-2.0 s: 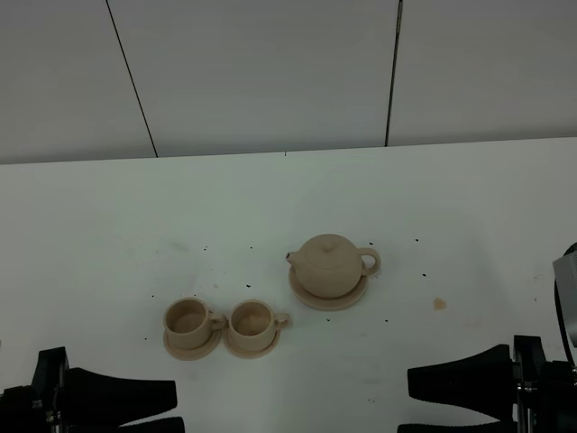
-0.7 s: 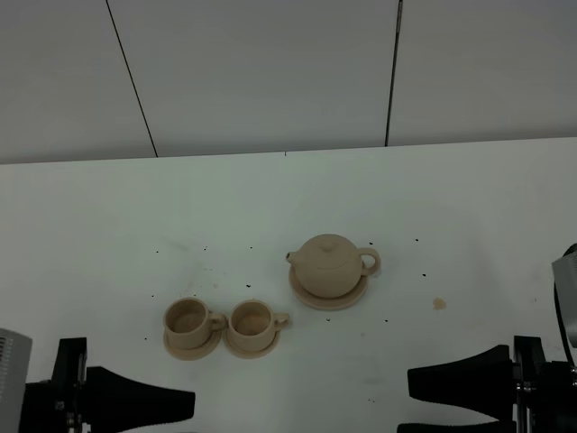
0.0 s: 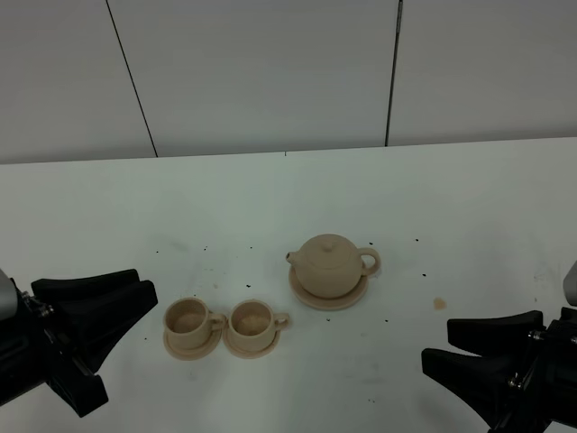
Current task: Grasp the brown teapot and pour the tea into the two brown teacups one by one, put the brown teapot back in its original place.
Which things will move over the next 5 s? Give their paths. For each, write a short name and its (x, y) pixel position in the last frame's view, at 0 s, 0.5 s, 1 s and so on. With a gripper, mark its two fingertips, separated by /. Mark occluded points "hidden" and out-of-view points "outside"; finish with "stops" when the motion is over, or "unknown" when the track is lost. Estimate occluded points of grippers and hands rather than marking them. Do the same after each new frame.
left gripper: (137, 277)/(155, 293) (57, 249)/(82, 272) outside outside outside outside outside outside outside outside outside
right gripper: (448, 331)/(423, 361) (423, 332)/(406, 370) (423, 327)/(406, 365) (427, 324)/(408, 360) (427, 324)/(408, 359) (428, 323)/(409, 358) (431, 320)/(411, 354) (429, 303)/(409, 332) (450, 276)/(423, 298) (416, 228)/(395, 257) (388, 218)/(378, 249)

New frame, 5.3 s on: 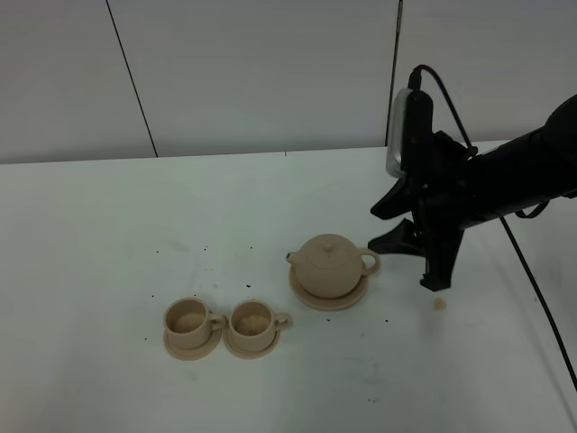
right gripper: (371, 212)/(369, 245) (381, 227)/(382, 260) (386, 234)/(389, 266) (375, 226)/(377, 256) (370, 232)/(372, 260) (369, 234)/(371, 262) (369, 239)/(371, 266) (366, 235)/(368, 261) (362, 234)/(363, 259) (358, 238)/(360, 263) (358, 239)/(360, 262)

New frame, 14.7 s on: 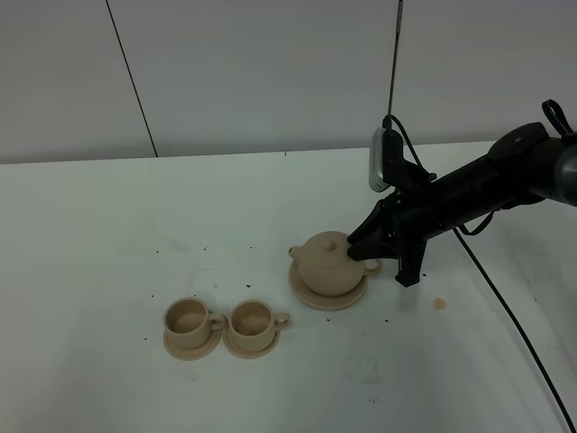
right gripper: (347, 240)/(348, 253) (350, 237)/(350, 257) (359, 233)/(359, 253) (373, 234)/(376, 253) (364, 235)/(367, 256) (358, 238)/(362, 259) (352, 241)/(356, 262) (350, 243)/(354, 263) (348, 245)/(353, 265) stops

